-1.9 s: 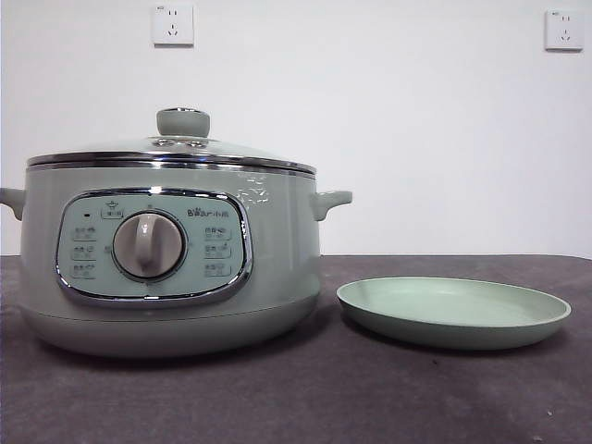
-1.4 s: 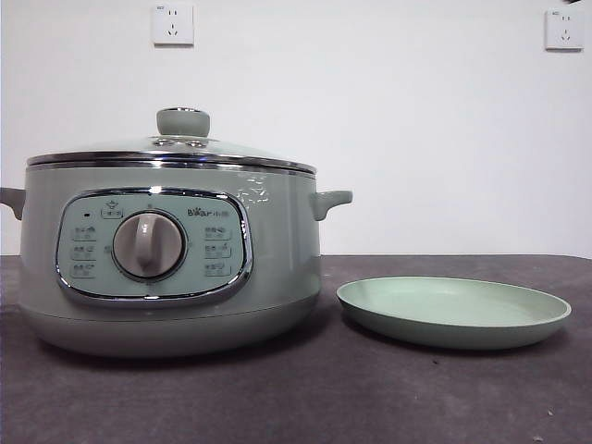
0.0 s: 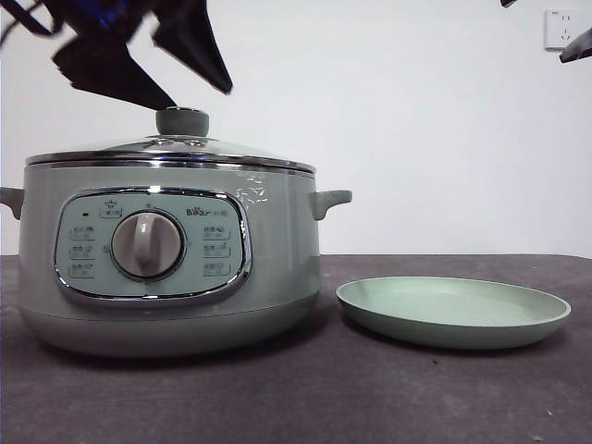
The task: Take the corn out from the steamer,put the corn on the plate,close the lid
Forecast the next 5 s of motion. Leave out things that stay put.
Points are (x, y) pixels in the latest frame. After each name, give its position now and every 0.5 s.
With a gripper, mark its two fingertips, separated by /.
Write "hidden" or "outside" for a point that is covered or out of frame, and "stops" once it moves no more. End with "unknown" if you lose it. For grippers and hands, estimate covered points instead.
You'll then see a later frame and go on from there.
glass lid with knob: (172, 149) (172, 149) (170, 141) (129, 35) hidden hidden hidden hidden hidden hidden hidden
yellow corn cob: hidden hidden hidden hidden hidden hidden hidden hidden (420, 82) (464, 244) (459, 301)
left gripper: (178, 109)/(229, 92) (172, 132)/(222, 129) (169, 126)/(216, 127) outside outside outside outside outside outside outside outside
right gripper: (503, 6)/(561, 60) (503, 6)/(561, 60) (493, 1)/(547, 52) (390, 0)/(434, 39) (229, 60)/(292, 95) (168, 175)/(238, 191) (164, 250)/(221, 249) (182, 243)/(220, 241) outside (432, 255)/(473, 241) (424, 311)/(470, 298)

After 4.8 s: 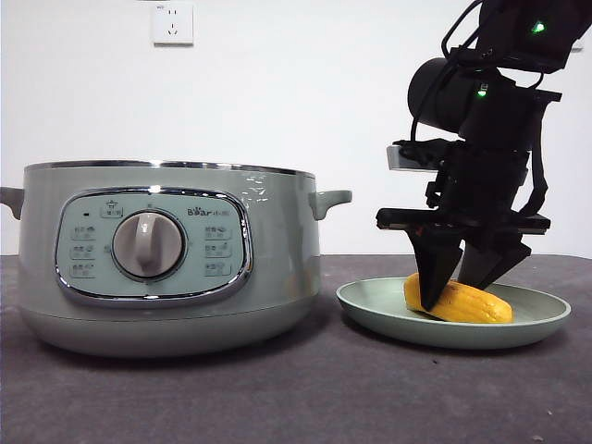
glass lid with knob: hidden hidden (128, 20) (151, 97) (177, 137) (167, 143) (173, 146) stops
left gripper: outside outside outside (155, 68)/(204, 76) (176, 113)/(225, 118) (168, 123)/(218, 129) (169, 135)/(236, 140) (157, 46)/(218, 36) outside (28, 34)/(46, 6) (33, 63)/(0, 60)
right gripper: (428, 310)/(465, 297) (416, 311)/(478, 299) (422, 203)/(481, 205) (442, 78)/(501, 90) (463, 48)/(524, 60) (462, 47)/(523, 59) (463, 48)/(524, 60) (462, 47)/(524, 59) (527, 38)/(590, 28) (572, 66)/(590, 69) (572, 67)/(590, 70)

